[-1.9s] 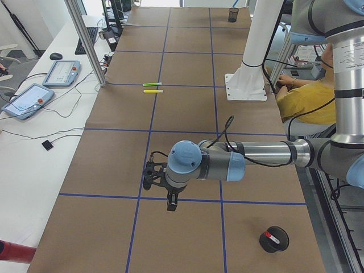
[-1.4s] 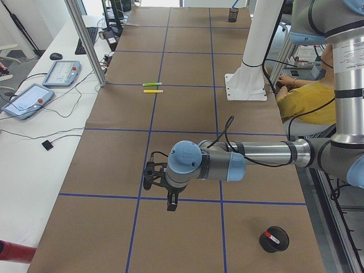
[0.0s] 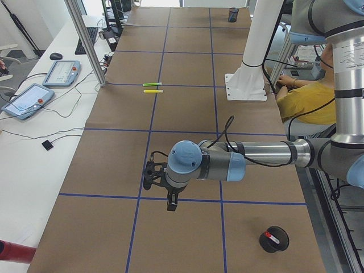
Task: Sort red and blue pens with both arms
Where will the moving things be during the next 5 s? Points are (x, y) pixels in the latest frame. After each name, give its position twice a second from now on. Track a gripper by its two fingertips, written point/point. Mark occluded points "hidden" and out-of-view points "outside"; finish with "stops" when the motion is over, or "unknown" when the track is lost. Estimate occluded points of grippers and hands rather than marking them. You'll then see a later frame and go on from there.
gripper: (171, 211)/(172, 208) (172, 212)/(172, 209) (172, 213)/(173, 210) (173, 214)/(173, 211) (174, 217)/(174, 215) stops

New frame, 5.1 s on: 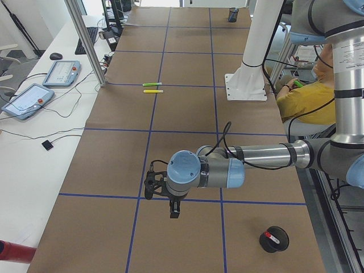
gripper: (174, 218)/(175, 216) (171, 212)/(172, 209) (168, 206)/(169, 203) (167, 203)/(167, 200) stops

